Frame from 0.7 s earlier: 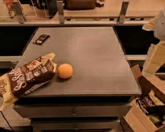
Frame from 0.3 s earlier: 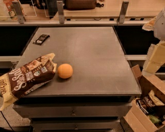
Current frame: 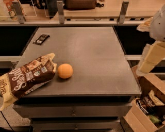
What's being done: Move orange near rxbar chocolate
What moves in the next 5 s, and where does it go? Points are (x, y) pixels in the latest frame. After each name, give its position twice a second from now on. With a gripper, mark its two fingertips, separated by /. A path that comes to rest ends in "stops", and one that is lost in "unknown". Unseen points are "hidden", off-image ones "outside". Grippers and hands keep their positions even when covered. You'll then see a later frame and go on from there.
orange: (65, 71) (65, 71) (65, 71) (65, 71) (65, 71) (65, 71) (65, 71) (65, 71) (65, 70) (66, 67) (71, 59)
robot gripper: (139, 74)/(137, 29) (112, 71)/(112, 27) (95, 69)/(95, 26) (85, 70)/(85, 27) (77, 76)/(80, 35) (71, 81)/(76, 43) (68, 84)/(73, 49) (65, 85)/(69, 54) (62, 81)/(65, 59) (62, 75)/(65, 60) (66, 67)/(69, 52)

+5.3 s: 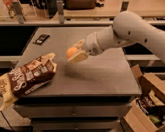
orange: (73, 54) (69, 42) (59, 31) (53, 33) (47, 35) (44, 37) (45, 38) (45, 38) (46, 37) (46, 39) (46, 39)
robot gripper: (69, 61)/(72, 47) (65, 49)/(67, 36) (55, 38)/(57, 26) (49, 40)/(52, 29) (43, 41)/(47, 31) (39, 42)/(44, 33) (40, 43)/(45, 33) (41, 43)/(46, 34) (41, 42)/(46, 33) (39, 47)/(50, 31) (39, 50)/(52, 30)

